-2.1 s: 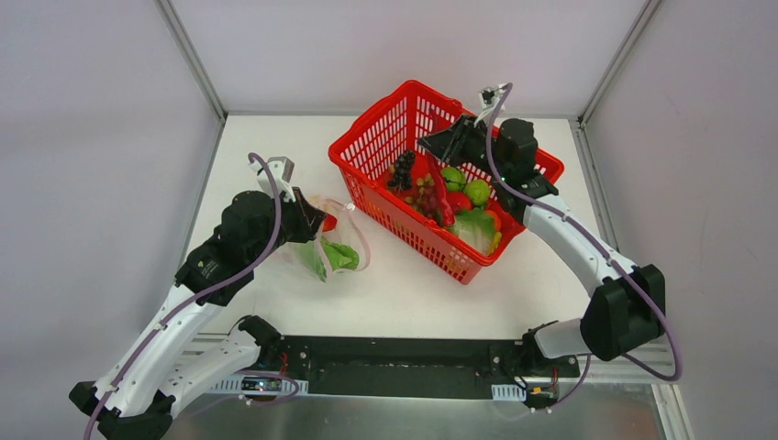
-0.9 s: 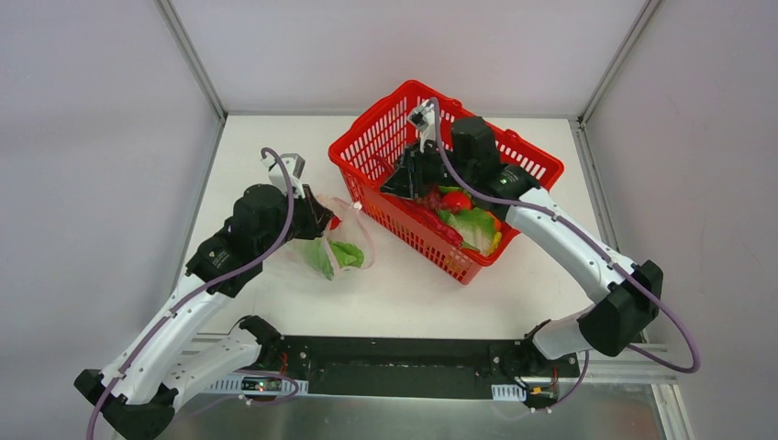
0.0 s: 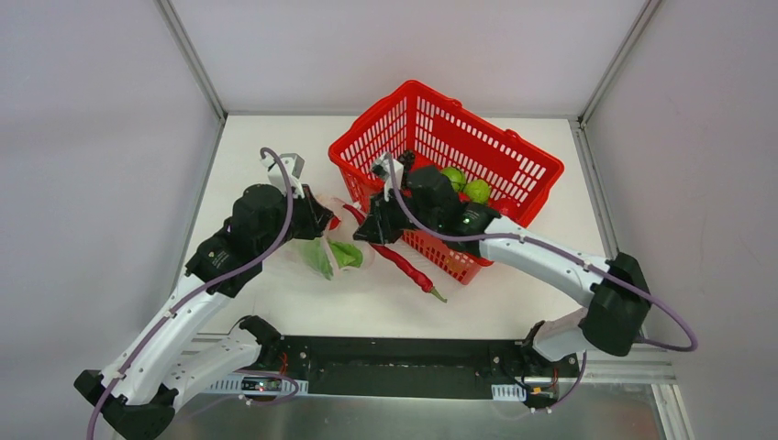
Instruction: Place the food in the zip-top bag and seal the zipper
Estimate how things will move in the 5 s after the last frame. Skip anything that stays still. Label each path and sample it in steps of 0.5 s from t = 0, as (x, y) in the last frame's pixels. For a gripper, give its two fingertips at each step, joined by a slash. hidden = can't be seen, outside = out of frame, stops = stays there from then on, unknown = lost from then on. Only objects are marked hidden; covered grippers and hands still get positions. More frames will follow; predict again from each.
red plastic basket: (444, 177) (444, 177) (444, 177) (445, 176) (448, 172) (460, 163) (467, 157) stops
red chili pepper: (396, 258) (394, 262) (390, 264) (391, 258) (403, 256) (400, 267) (397, 271) (397, 272) (396, 264) (380, 263) (362, 262)
robot's left gripper: (333, 211)/(334, 211) (333, 211)/(334, 211) (346, 215)/(346, 215) (348, 219)/(349, 219) (346, 225)/(346, 225) (345, 230)/(345, 230) (345, 230)/(346, 230) (346, 233)/(347, 233) (347, 233)/(347, 233) (353, 233)/(354, 234) (359, 233)/(359, 233)
robot's right gripper: (354, 235)/(358, 232) (349, 241)/(352, 239) (341, 243)/(345, 241) (336, 242)/(347, 237) (344, 248)/(365, 237) (368, 255)/(391, 240) (404, 274)/(423, 254) (416, 286)/(428, 263) (424, 279)/(426, 275) (401, 272)/(403, 268) (381, 274)/(383, 270)

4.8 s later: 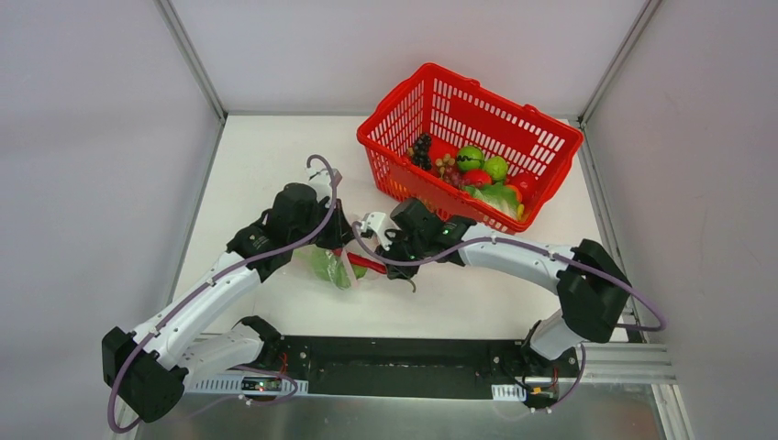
clear zip-top bag: (334, 249) (338, 247) (343, 240) (353, 241) (354, 240) (353, 239) (353, 239) (354, 238) (353, 233) stops
red chili pepper: (370, 264) (355, 257) (345, 246) (345, 244) (346, 243) (349, 244) (347, 244) (345, 243) hidden hidden hidden
robot's left gripper: (357, 233)/(358, 233) (364, 229)/(364, 229) (369, 224)/(369, 224) (367, 217)/(367, 217) (362, 213)/(363, 213) (358, 213)/(359, 213) (358, 213)/(359, 213) (364, 217)/(364, 217) (363, 216)/(364, 216) (358, 212)/(358, 212) (355, 210)/(355, 210)
robot's right gripper: (390, 275)/(391, 271) (373, 267)/(375, 263) (359, 255)/(361, 250) (352, 246)/(356, 241) (351, 244)/(369, 223) (371, 248)/(381, 238) (372, 251)/(373, 251) (361, 247)/(361, 247) (356, 238)/(362, 233) (366, 241)/(377, 230) (394, 179)/(424, 162)

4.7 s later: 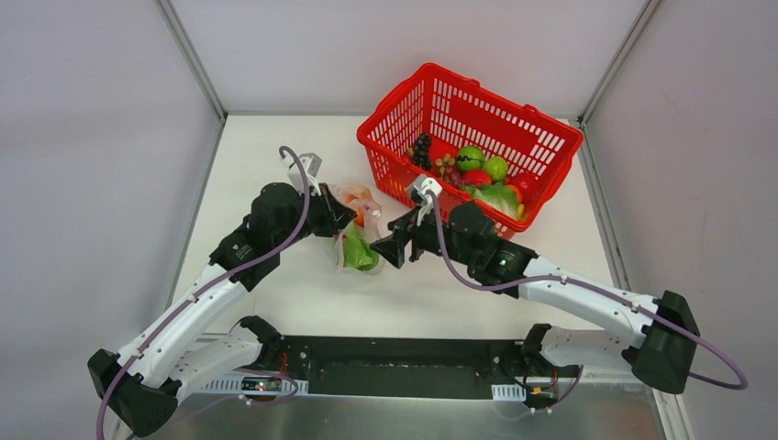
robot's left gripper: (356, 211)/(357, 211) (355, 211)/(355, 211) (352, 209)/(353, 209) (352, 210)/(352, 210) (349, 212)/(349, 213) (349, 215)/(349, 215) (357, 221)/(357, 221) (363, 228)/(364, 228) stops
robot's right gripper: (371, 243)/(387, 225) (424, 134)/(457, 131) (444, 168)/(473, 174) (436, 184)/(459, 187) (429, 153)/(447, 157) (420, 189)/(439, 188) (419, 201)/(439, 198) (418, 202)/(434, 199) (430, 197)/(430, 197) (426, 180)/(440, 180) (416, 199)/(435, 198)

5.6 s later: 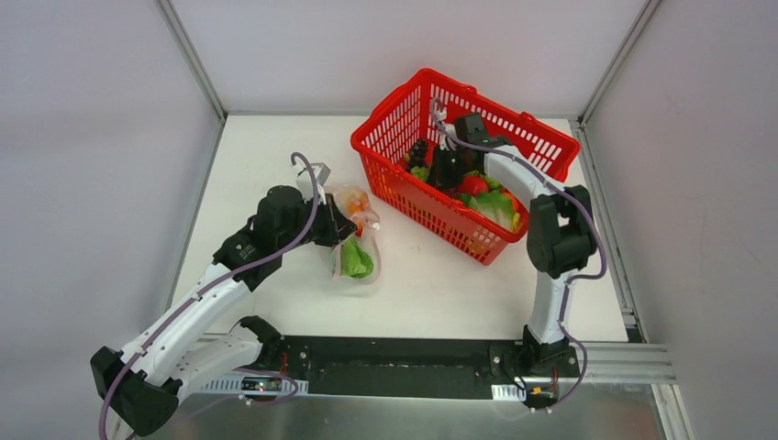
green grape bunch: (423, 177) (429, 165) (436, 152) (442, 146) (443, 148) (424, 174) (411, 194) (401, 212) (396, 223) (388, 235) (379, 235)
robot's left gripper: (357, 225)/(358, 225) (355, 223)/(356, 223) (357, 223)/(357, 223) (357, 222)/(357, 222) (358, 218)/(358, 218) (358, 215)/(359, 215) (359, 214)/(359, 214) (343, 229)/(343, 229) (355, 223)/(355, 223) (365, 214)/(366, 214) (372, 209)/(372, 209)
robot's right gripper: (426, 189)/(427, 189) (434, 172)/(434, 172) (441, 154)/(441, 154) (452, 146)/(452, 146) (450, 149)/(450, 149) (430, 175)/(430, 175) (415, 196)/(415, 196) (407, 214)/(407, 214) (404, 225)/(404, 225) (393, 237)/(393, 237) (380, 230)/(380, 230)

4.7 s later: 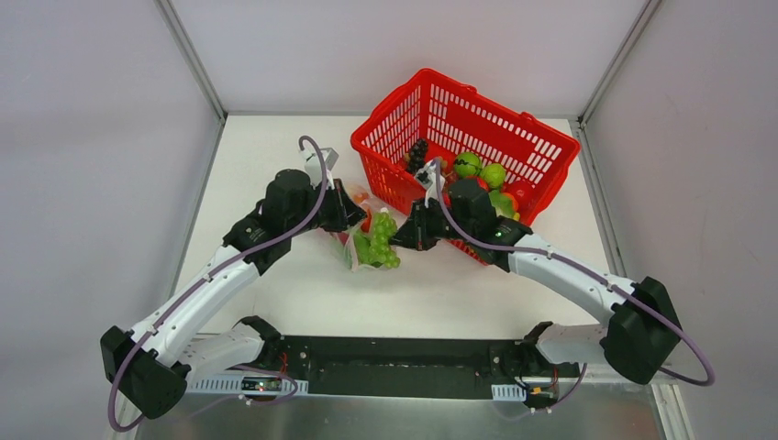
clear zip-top bag: (362, 228) (359, 226) (354, 225) (350, 226) (346, 228) (342, 230) stops
red chili pepper: (342, 237) (334, 236) (332, 237) (328, 239) (324, 242) (319, 244) stops
green grape bunch: (383, 239) (377, 232) (370, 235) (360, 231) (351, 227) (341, 224) stops
robot's left gripper: (368, 212)/(368, 212) (372, 206)/(372, 206) (367, 203)/(367, 203) (349, 194)/(349, 194) (327, 190)/(328, 190) (343, 204)/(344, 204) (343, 202)/(343, 202) (339, 201)/(339, 201) (336, 201)/(336, 201) (336, 203)/(337, 203) (342, 204)/(342, 204)
robot's right gripper: (390, 240)/(390, 240) (374, 228)/(374, 228) (360, 224)/(361, 224) (358, 202)/(362, 201) (346, 214)/(359, 202) (414, 126)/(438, 126) (405, 161)/(423, 172) (387, 173)/(407, 183) (387, 184)/(402, 192) (393, 181)/(405, 187) (410, 158)/(422, 163)

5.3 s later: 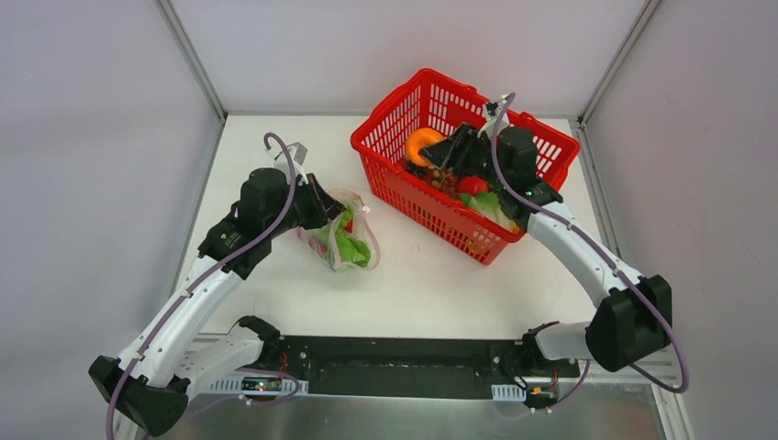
clear zip-top bag: (339, 231) (343, 230) (348, 230) (360, 227) (361, 225) (362, 228) (363, 231) (333, 235) (342, 230) stops
red chili pepper: (316, 244) (320, 243) (328, 245) (341, 244) (347, 245) (355, 251) (362, 256) hidden (319, 255) stops
green grape bunch: (339, 224) (344, 222) (349, 224) (368, 222) (372, 219) (376, 219) (381, 218) (339, 224) stops
orange fruit: (424, 147) (380, 212) (368, 234) (354, 225) (353, 221) (350, 220) (347, 219) (325, 224) stops
robot's left gripper: (345, 205)/(345, 205) (350, 203)/(350, 203) (357, 202)/(357, 202) (374, 187)/(374, 186) (348, 192)/(348, 192) (347, 198)/(347, 198) (327, 189)/(327, 189) (312, 191)/(313, 191) (326, 192)/(327, 192) stops
robot's right gripper: (421, 151)/(433, 154) (380, 217)/(389, 213) (367, 241)/(381, 235) (353, 229)/(367, 219) (358, 221)/(377, 205) (371, 214)/(390, 198) (382, 191)/(404, 175) (434, 149)/(460, 153) (427, 199)/(451, 203) (436, 208)/(464, 210) (431, 210)/(454, 212)

